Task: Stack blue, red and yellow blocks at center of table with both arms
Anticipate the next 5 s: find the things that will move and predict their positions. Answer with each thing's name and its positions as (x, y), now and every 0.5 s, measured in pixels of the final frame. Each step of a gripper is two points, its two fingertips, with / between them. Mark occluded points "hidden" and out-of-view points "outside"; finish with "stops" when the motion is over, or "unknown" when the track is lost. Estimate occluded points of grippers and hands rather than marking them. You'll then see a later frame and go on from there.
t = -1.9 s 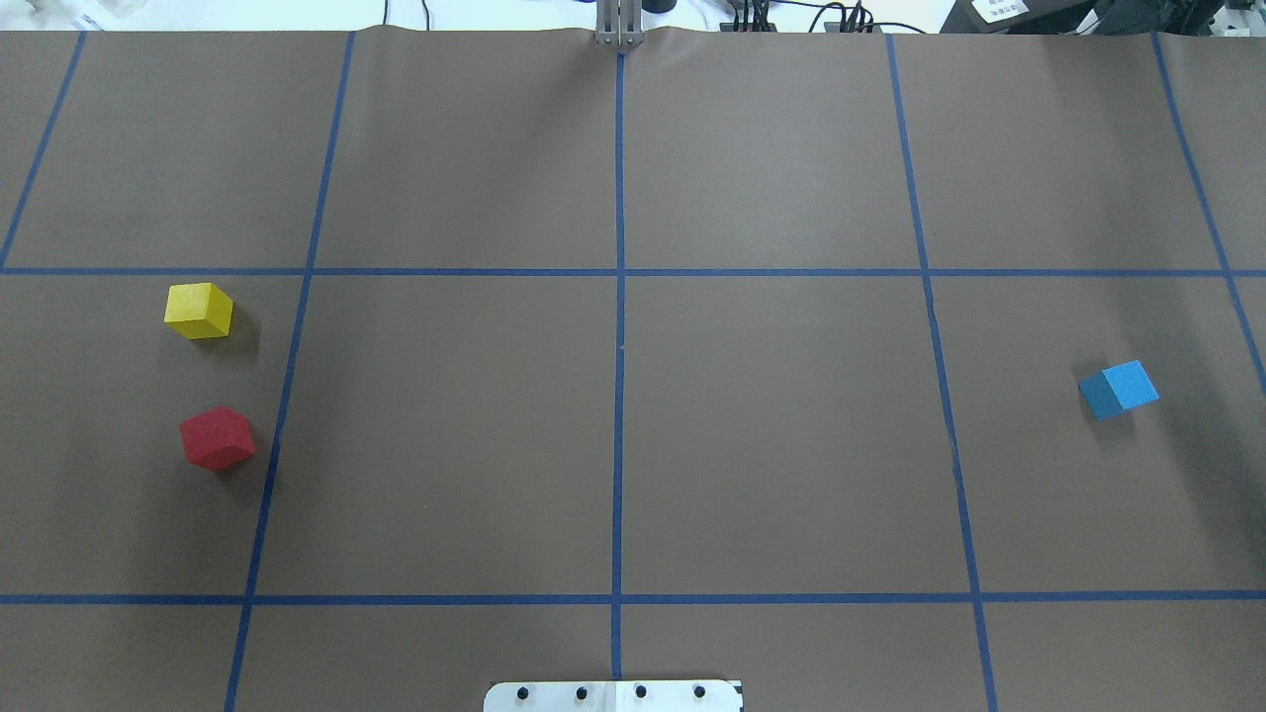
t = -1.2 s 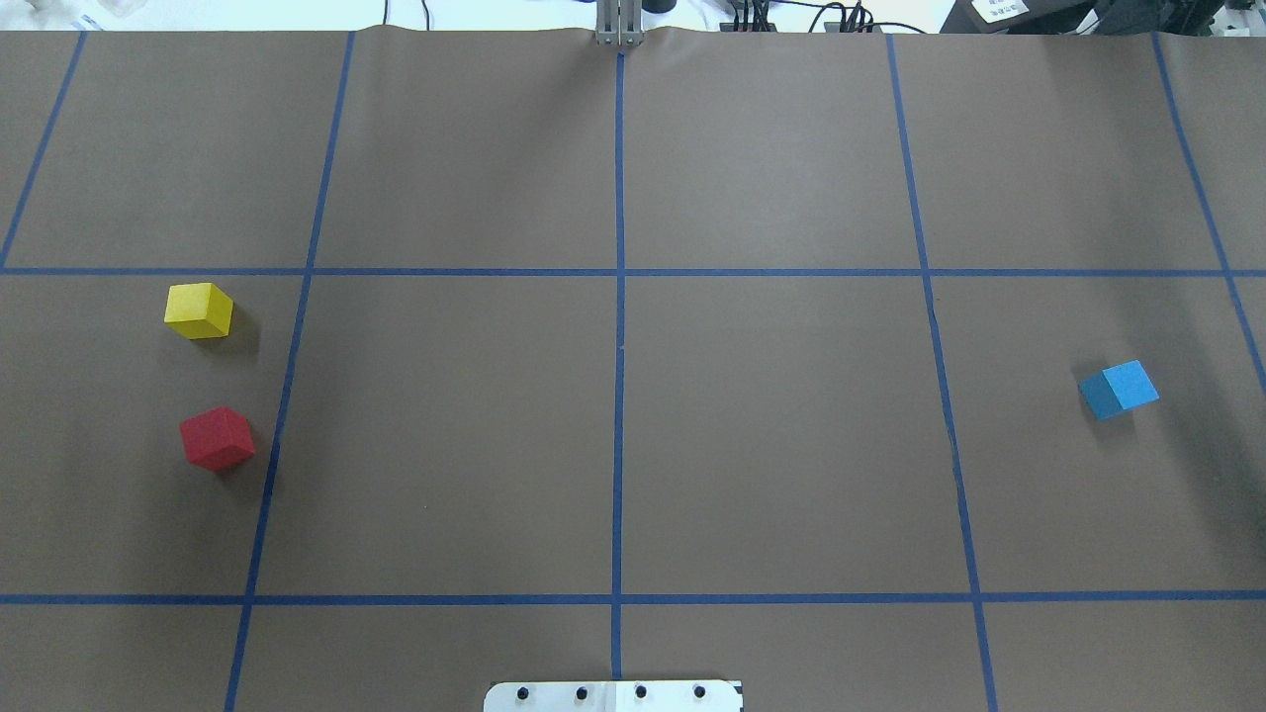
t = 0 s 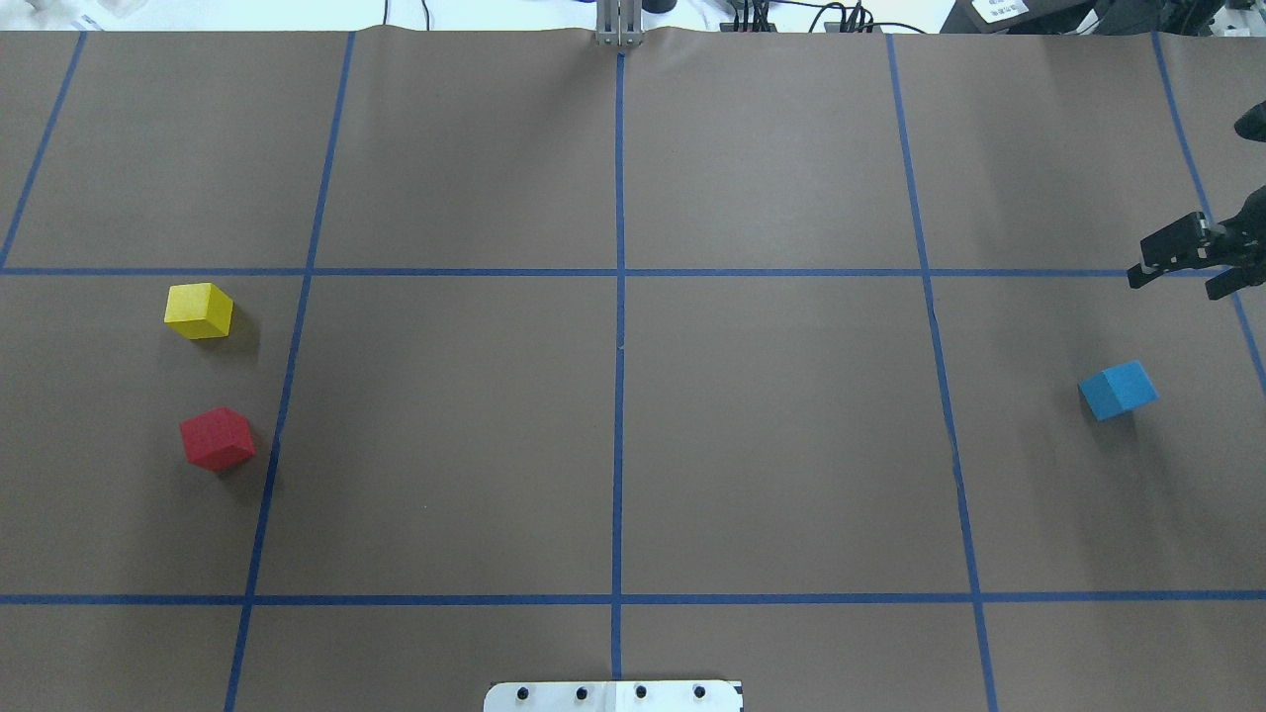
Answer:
blue block: (1118, 390) (1118, 390) (1118, 390) (1118, 390) (1096, 362) (966, 296) (763, 287) (660, 327) (618, 345) stops
robot's left gripper: outside outside outside outside outside outside outside outside outside outside outside/(23, 205)
robot's right gripper: (1135, 282)/(1209, 292) (1112, 357)/(1184, 353) (1099, 391)/(1167, 378) (1104, 400)/(1168, 383) (1093, 382)/(1129, 372) (967, 278)/(1006, 271) (740, 289)/(783, 282) (630, 338)/(672, 334) (598, 347)/(639, 347) (582, 334)/(653, 338) (650, 262)/(724, 272)

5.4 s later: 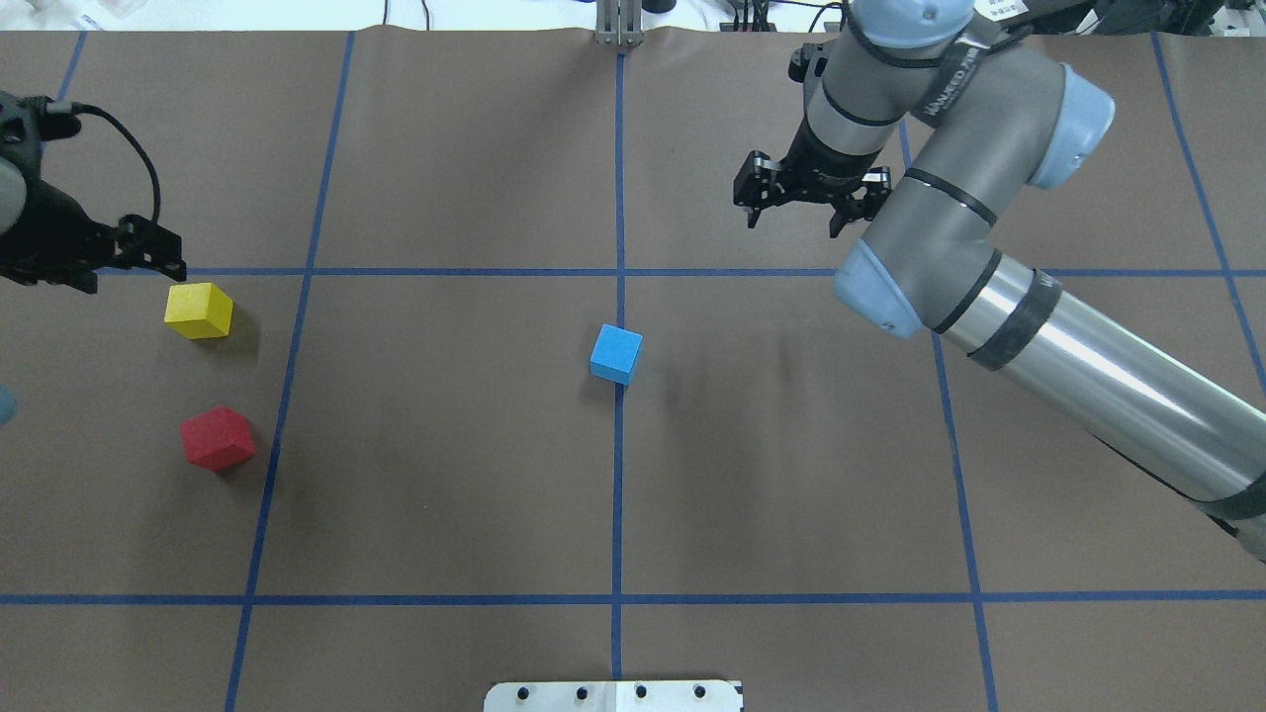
red block: (218, 437) (218, 437) (218, 437) (218, 437) (219, 437) (266, 416) (399, 362) (539, 307) (574, 313) (602, 341) (610, 344)
robot's left gripper: (95, 283)/(178, 273) (174, 395)/(251, 379) (167, 424)/(246, 410) (175, 438)/(254, 424) (193, 440)/(244, 431) (232, 420)/(280, 415) (401, 346)/(451, 347) (521, 296)/(567, 306) (566, 309)/(609, 322) (584, 332)/(626, 345) (597, 331)/(639, 345)
robot's right gripper: (755, 223)/(830, 231) (839, 210)/(914, 213) (849, 207)/(924, 211) (854, 211)/(929, 215) (857, 213)/(932, 217) (860, 215)/(935, 219) (864, 217)/(938, 221) stops

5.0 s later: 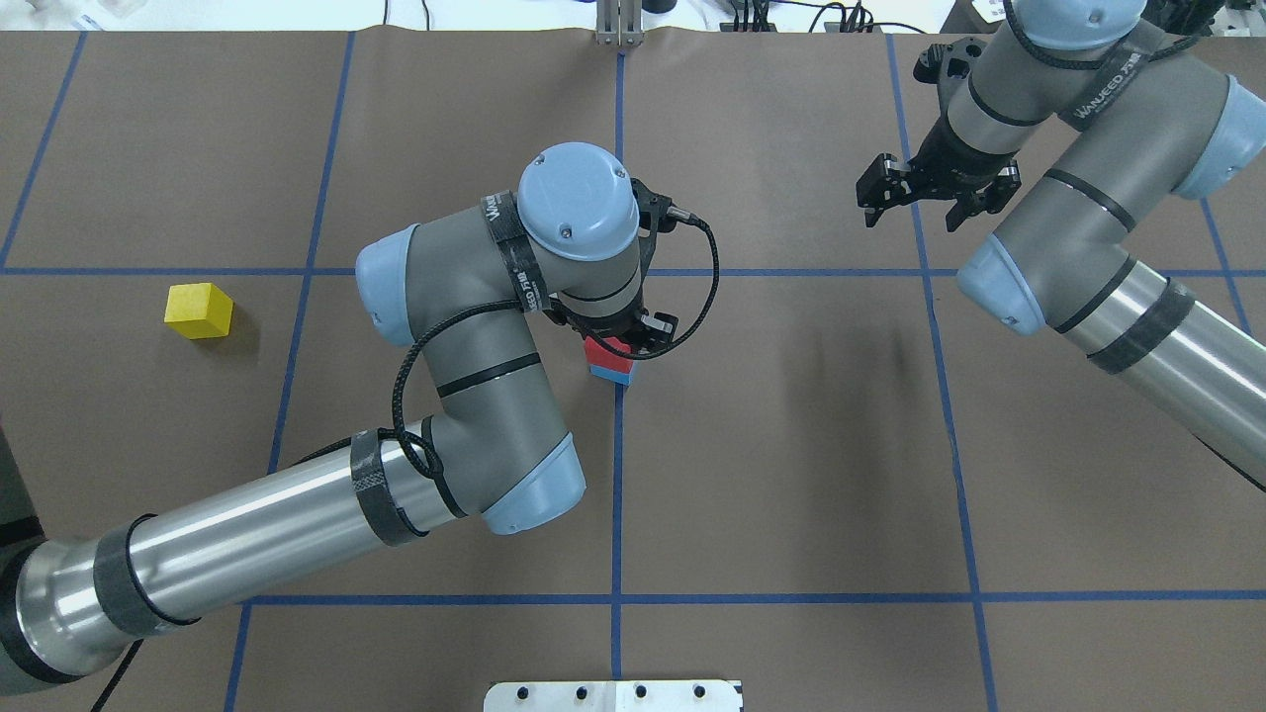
robot's left gripper: (596, 331)/(638, 345) (597, 330)/(639, 344) (595, 331)/(637, 345) (592, 330)/(642, 344) (585, 317)/(657, 337) (498, 244)/(579, 256) (265, 240)/(348, 243) (161, 272)/(240, 274) (158, 287)/(232, 286) (155, 290)/(228, 290) (165, 304)/(238, 305)

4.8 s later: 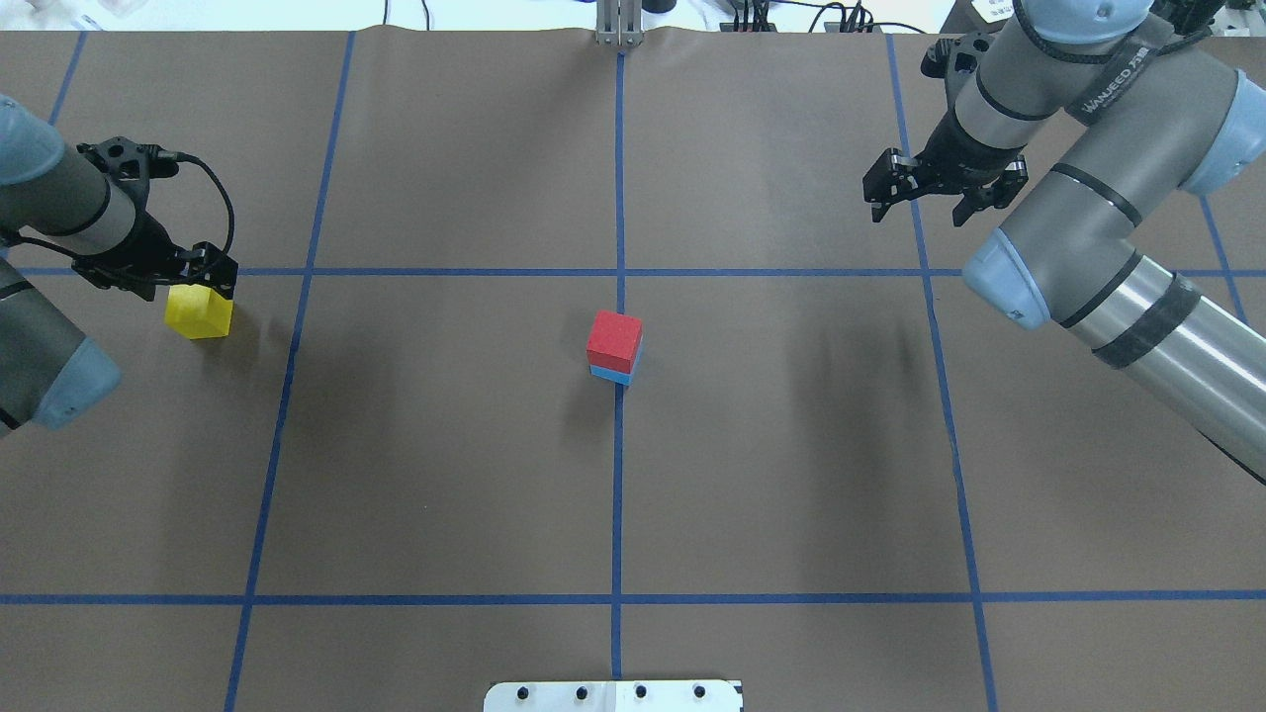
yellow block: (198, 311) (198, 311) (233, 267) (277, 221) (456, 212) (578, 292) (615, 309) (611, 313) (608, 318) (611, 324) (619, 334)
robot's left gripper: (160, 299)/(232, 299) (171, 309)/(239, 310) (180, 298)/(222, 299) (255, 222)/(301, 224) (432, 208)/(480, 211) (561, 289)/(609, 293) (594, 304)/(640, 310) (591, 307)/(636, 315) (587, 311)/(632, 320) (590, 316)/(635, 325) (595, 333)/(648, 344)
robot's right gripper: (878, 217)/(952, 220) (878, 216)/(952, 219) (876, 215)/(951, 218) (875, 215)/(950, 218) (885, 208)/(959, 210) (984, 188)/(1060, 187) (1108, 179)/(1184, 178) (1191, 182)/outside (1205, 182)/outside stops

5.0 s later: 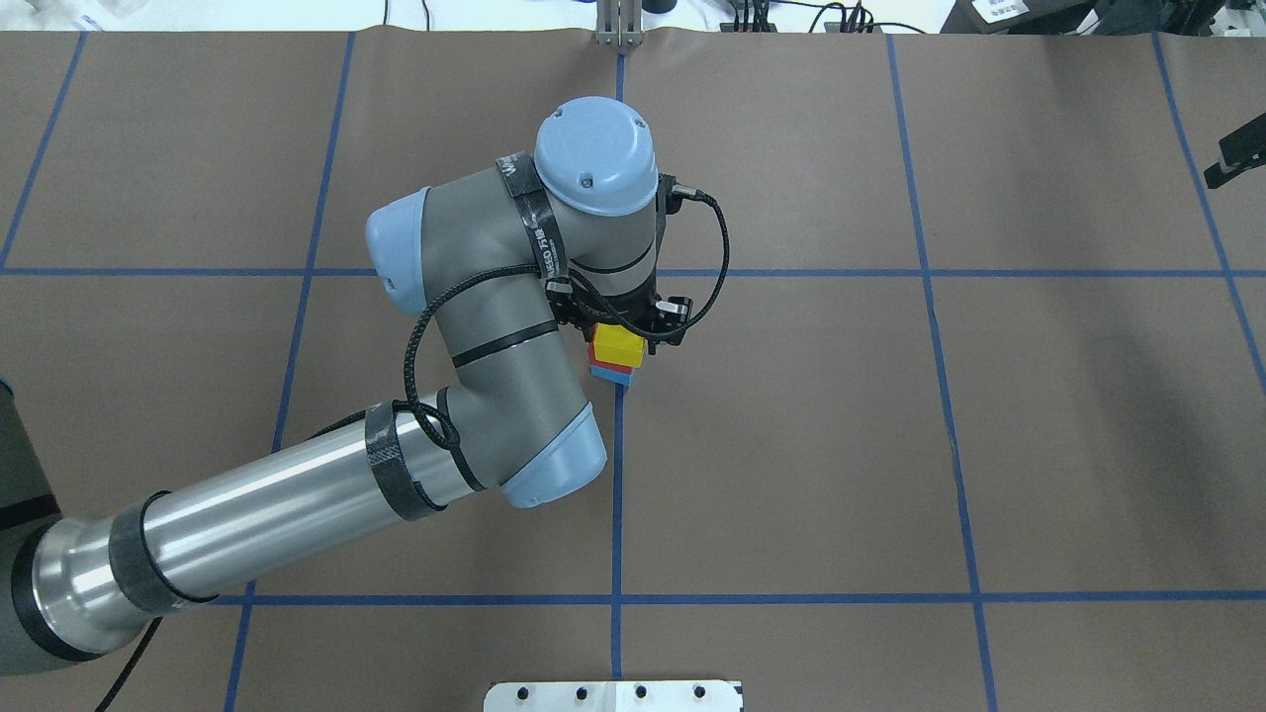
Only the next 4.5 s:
robot's left gripper: (596, 333)/(647, 344) (581, 324)/(659, 339) (461, 250)/(547, 265) (84, 209)/(174, 230) outside outside outside outside stops
robot's right gripper: (1213, 179)/outside (1214, 177)/outside (1255, 174)/outside outside outside outside outside outside outside outside

